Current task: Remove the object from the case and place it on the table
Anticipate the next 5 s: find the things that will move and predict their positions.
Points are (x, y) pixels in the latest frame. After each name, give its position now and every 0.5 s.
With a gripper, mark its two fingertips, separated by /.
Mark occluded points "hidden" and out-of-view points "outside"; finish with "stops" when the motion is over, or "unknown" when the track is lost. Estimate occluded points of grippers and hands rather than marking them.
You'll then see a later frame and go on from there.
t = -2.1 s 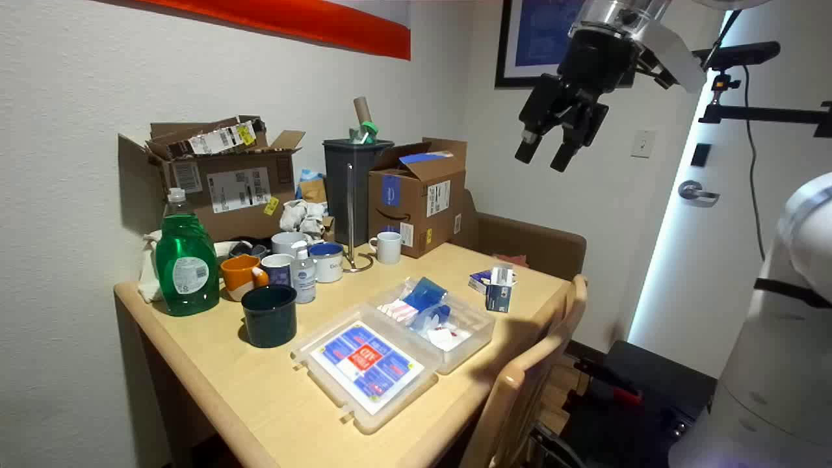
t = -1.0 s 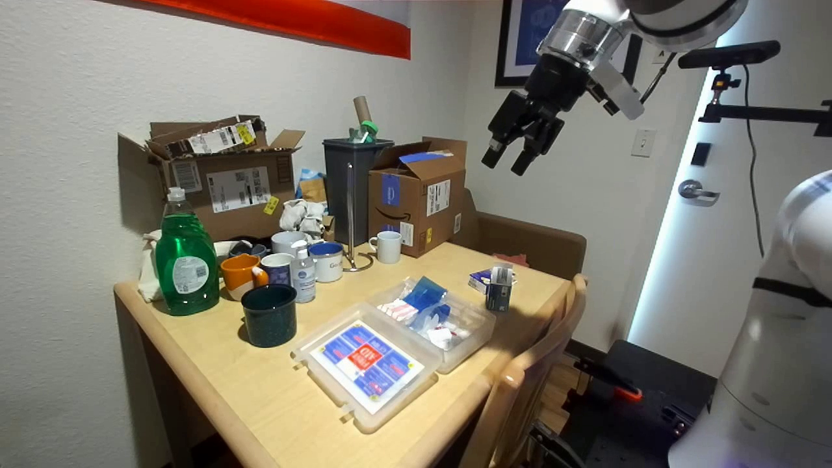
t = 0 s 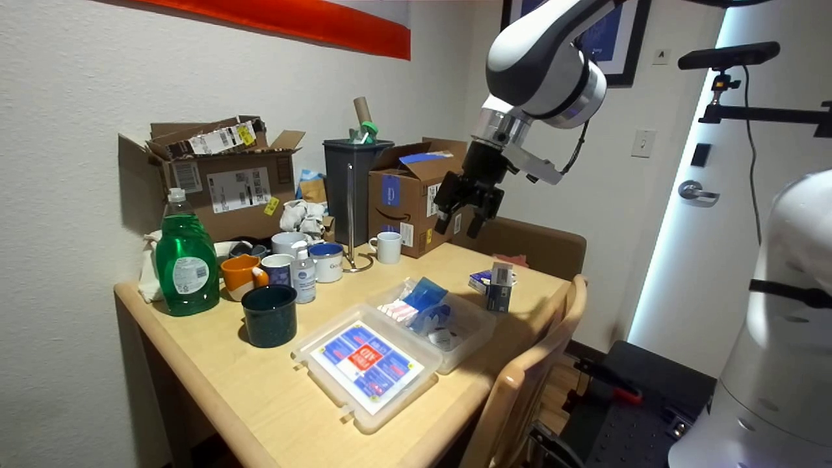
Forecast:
gripper: (469, 236)/(440, 232) (468, 239)/(438, 236) (463, 248)/(435, 247) (463, 251)/(434, 250) (459, 257)/(430, 257) (437, 273)/(407, 270) (426, 290)/(398, 287) (414, 303)/(388, 297) (407, 310)/(390, 304) (401, 305)/(399, 305) (404, 297)/(398, 295)

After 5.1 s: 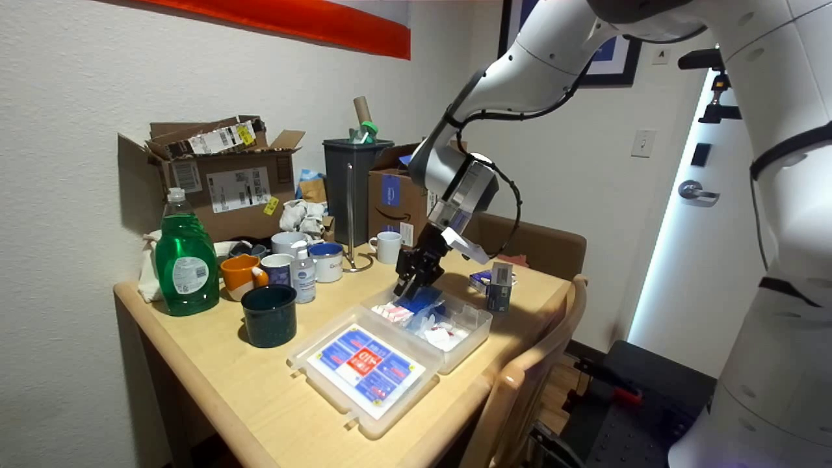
red and white packet: (393, 313) (397, 311) (397, 311) (397, 311) (397, 312) (398, 312) (399, 312) (401, 310) (405, 286) (411, 260) (434, 227)
gripper: (409, 298)/(399, 295) (419, 302)/(396, 295) (416, 304)/(391, 296) (410, 302)/(384, 294) (404, 301)/(378, 295) (408, 310)/(385, 308) (402, 315)/(394, 315) (396, 312)/(396, 312) (395, 287)/(394, 287) (414, 255)/(414, 255) (440, 218)/(440, 218)

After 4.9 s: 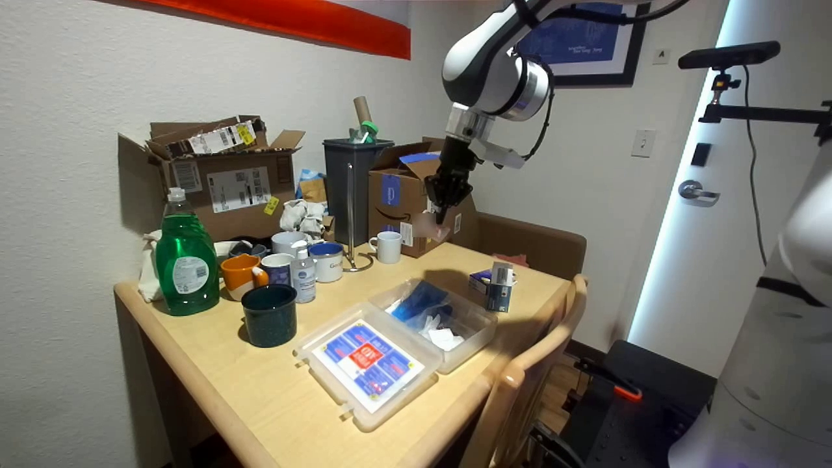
red and white packet: (430, 229) (455, 219) (464, 241) (462, 254) (459, 268) (458, 274) (458, 278) (457, 281) stops
gripper: (437, 222)/(436, 222) (459, 213)/(459, 213) (466, 235)/(465, 234) (464, 249)/(463, 249) (458, 264)/(458, 264) (459, 263)/(458, 263) (457, 273)/(457, 273) (459, 281)/(456, 281) (466, 274)/(446, 274) (467, 246)/(437, 245) (473, 238)/(441, 235)

